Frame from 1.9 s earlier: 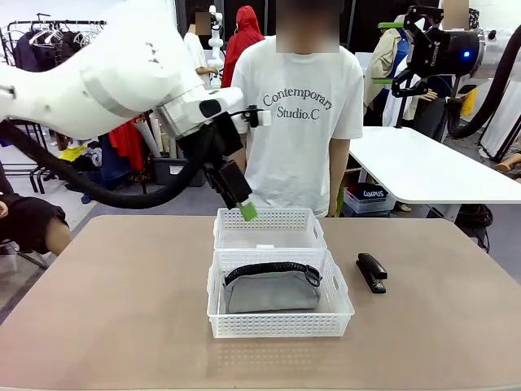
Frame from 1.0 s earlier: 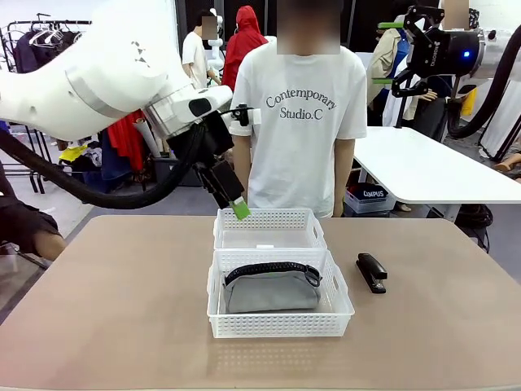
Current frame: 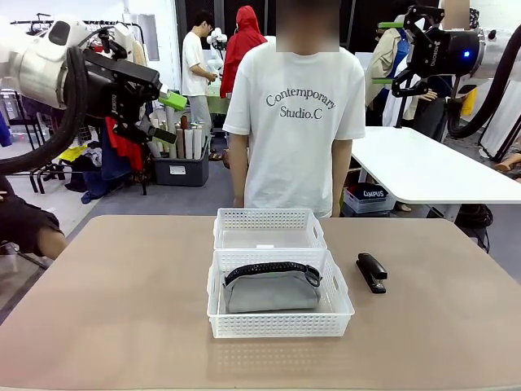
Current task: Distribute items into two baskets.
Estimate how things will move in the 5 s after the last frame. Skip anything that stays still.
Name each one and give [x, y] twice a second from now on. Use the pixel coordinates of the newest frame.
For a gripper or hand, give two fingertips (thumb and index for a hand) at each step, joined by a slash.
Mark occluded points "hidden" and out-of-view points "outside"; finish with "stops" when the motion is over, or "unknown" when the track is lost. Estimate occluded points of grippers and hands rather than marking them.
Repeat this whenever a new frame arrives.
hand on the right: [331, 222]/[334, 232] [330, 222]/[333, 232] [333, 222]/[338, 232] [335, 214]/[340, 222] [336, 206]/[342, 211] [346, 168]/[352, 168] [353, 171]/[365, 184] [351, 195]/[366, 219] [348, 192]/[363, 218] [344, 189]/[360, 216] [339, 186]/[356, 213]
robot's left gripper: [186, 107]/[177, 139] [172, 92]/[169, 130] [175, 94]/[171, 131] [171, 91]/[168, 132] [150, 65]/[154, 113] [138, 45]/[146, 98] stops

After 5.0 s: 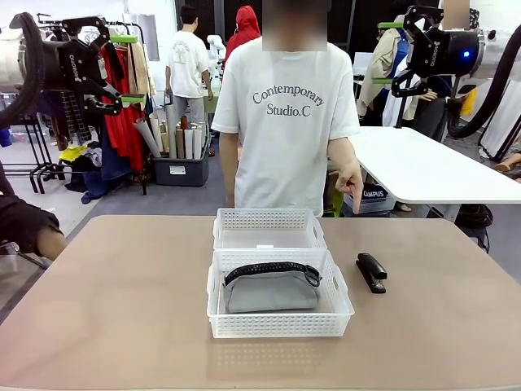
robot's right gripper: [372, 78]/[379, 29] [372, 78]/[379, 29] [372, 80]/[378, 32] [377, 142]/[359, 106] [403, 172]/[373, 154] [404, 174]/[375, 157] [414, 184]/[382, 175] [429, 212]/[398, 218] [407, 239]/[374, 241] [395, 260]/[361, 260] [394, 261]/[360, 260]

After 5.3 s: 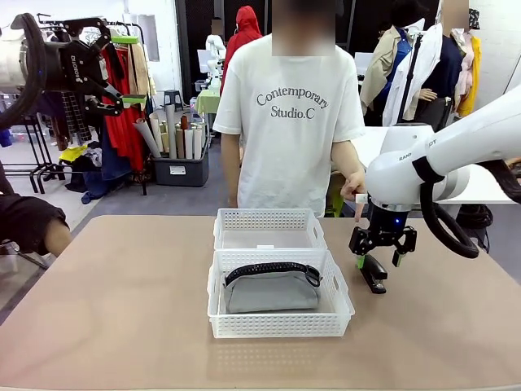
black stapler: [371, 273] [371, 273] [373, 272] [375, 262] [375, 220] [375, 185] [374, 159] [372, 133] [372, 128] [372, 129] [370, 133]
hand on the right: [344, 194]/[357, 222] [344, 195]/[357, 223] [341, 184]/[347, 199] [331, 180]/[335, 187] [325, 202]/[328, 211] [321, 216]/[325, 225] [323, 215]/[326, 224] [324, 214]/[327, 223] [313, 184]/[314, 198] [299, 156]/[299, 174] [294, 160]/[294, 183]
robot's right gripper: [394, 265]/[360, 264] [391, 272]/[363, 273] [382, 274]/[370, 274] [386, 267]/[375, 267] [393, 229]/[381, 229] [385, 174]/[372, 173] [384, 135]/[371, 133] [387, 123]/[373, 121] stops

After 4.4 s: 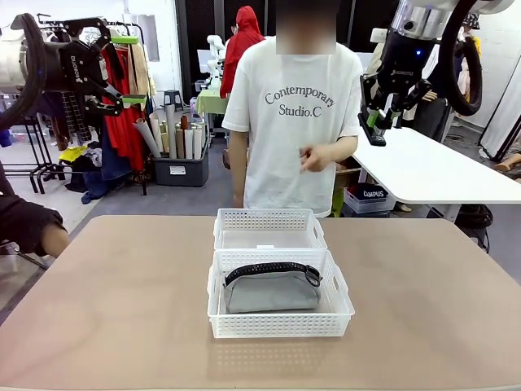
black stapler: [372, 129] [371, 132] [369, 135] [368, 138] [342, 154] [316, 169] [311, 169] [307, 174] [290, 205] [276, 230] [271, 236]
hand on the right: [300, 155]/[300, 173] [295, 159]/[295, 182] [290, 164]/[290, 191] [284, 169]/[284, 200] [285, 169]/[285, 201] [285, 170]/[286, 202] [289, 173]/[288, 200] [290, 173]/[288, 200] [289, 174]/[289, 200] [290, 177]/[290, 202] [300, 188]/[299, 206]
robot's right gripper: [385, 126]/[372, 124] [385, 126]/[372, 124] [385, 126]/[372, 124] [381, 134]/[369, 134] [353, 156]/[345, 159] [328, 163]/[324, 168] [325, 163]/[320, 169] [320, 169]/[316, 174] [292, 201]/[291, 206] [284, 225]/[285, 231] [280, 229]/[281, 236]

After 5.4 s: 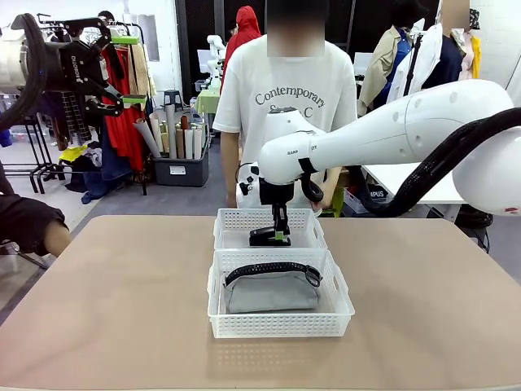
hand on the right: [313, 207]/[317, 216] [322, 217]/[324, 226] stops
robot's right gripper: [278, 230]/[279, 237] [278, 229]/[279, 237] [279, 219]/[280, 234] [277, 204]/[277, 221] [276, 204]/[276, 220] [275, 202]/[274, 217] [281, 165]/[275, 175] [297, 135]/[280, 136] [326, 122]/[305, 112] [331, 125]/[309, 116] [329, 127]/[308, 113]

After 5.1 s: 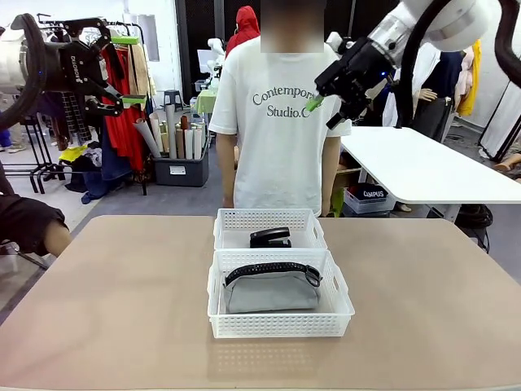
hand on the left: [233, 214]/[230, 225] [232, 214]/[229, 225] [232, 214]/[229, 225] [229, 215]/[226, 225] [225, 217]/[222, 228] [224, 218]/[221, 229] [223, 218]/[220, 229] [222, 218]/[219, 229] [223, 218]/[219, 228] [234, 213]/[230, 225] [242, 209]/[237, 222]
robot's right gripper: [330, 126]/[309, 107] [358, 97]/[346, 58] [385, 90]/[383, 45] [396, 93]/[398, 44] [397, 106]/[401, 58] stops

